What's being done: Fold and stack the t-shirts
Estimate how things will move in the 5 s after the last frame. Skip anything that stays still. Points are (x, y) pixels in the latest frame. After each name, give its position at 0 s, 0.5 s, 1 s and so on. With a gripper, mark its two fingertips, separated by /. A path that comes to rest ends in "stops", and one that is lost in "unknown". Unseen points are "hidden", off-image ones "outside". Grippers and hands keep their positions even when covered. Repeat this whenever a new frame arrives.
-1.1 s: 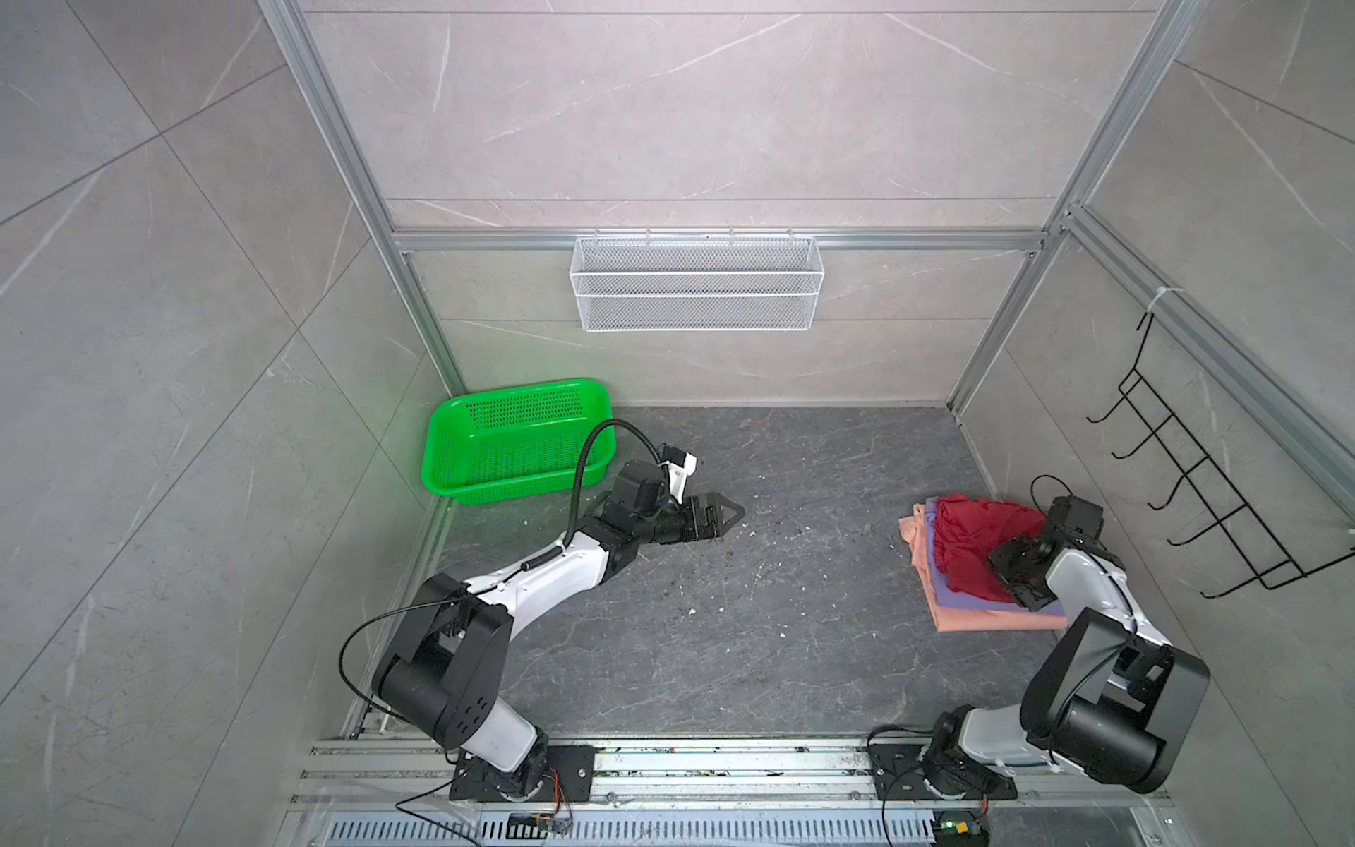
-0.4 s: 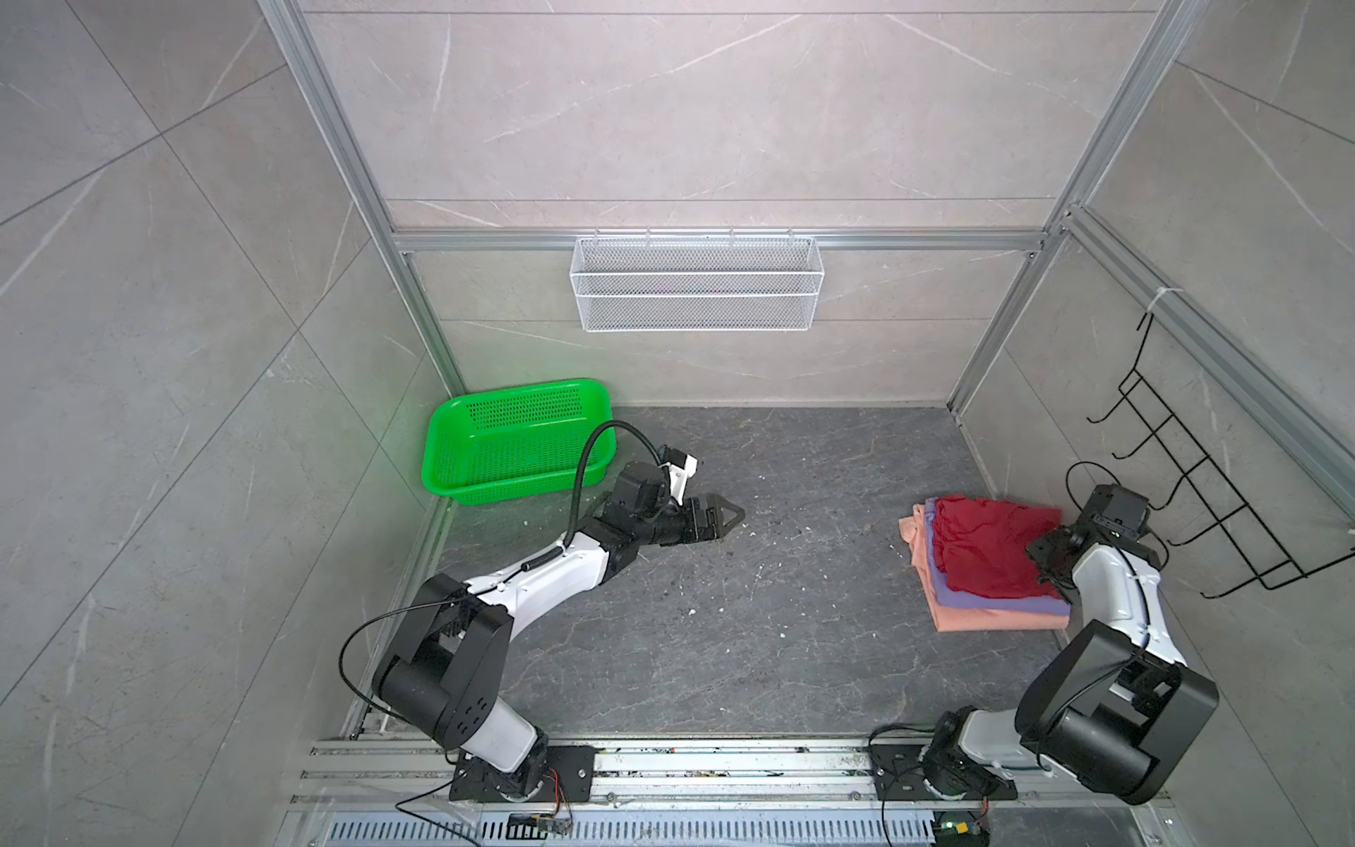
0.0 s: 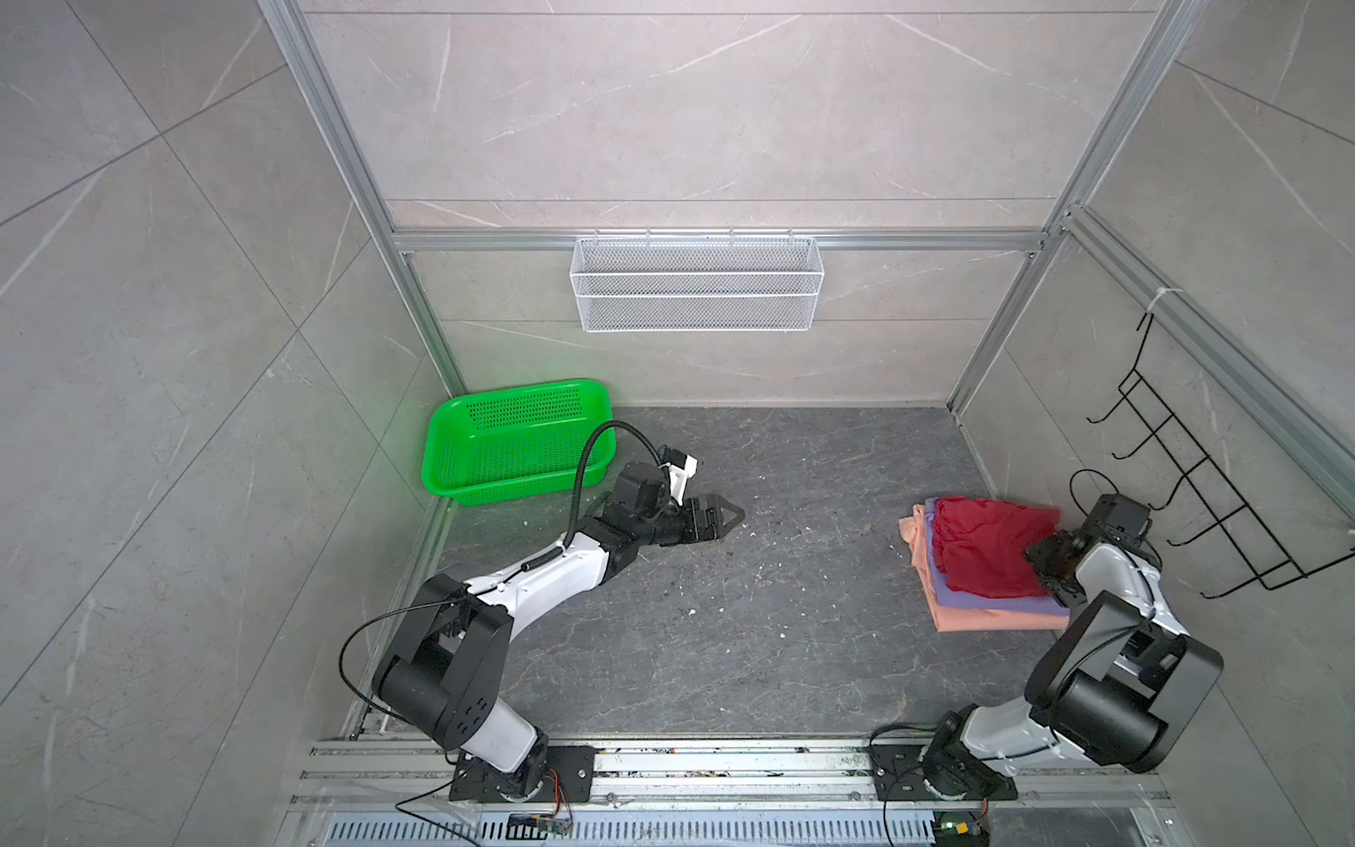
left gripper: (743, 515)/(743, 508) (747, 515)/(747, 508) (747, 515)/(747, 508) (748, 514)/(748, 508) (749, 512)/(749, 506) (747, 506)/(745, 500) (705, 487)/(705, 481) (591, 504)/(584, 495) (555, 540)/(547, 535) stops
right gripper: (1025, 557)/(1029, 548) (1031, 525)/(1037, 515) (987, 508)/(993, 498) (972, 504)/(978, 494) (951, 495)/(957, 485) (929, 489)/(934, 481) (910, 445)/(915, 436) (874, 489)/(879, 481) (826, 533)/(832, 529) (857, 529)/(866, 525) (847, 535)/(855, 531)

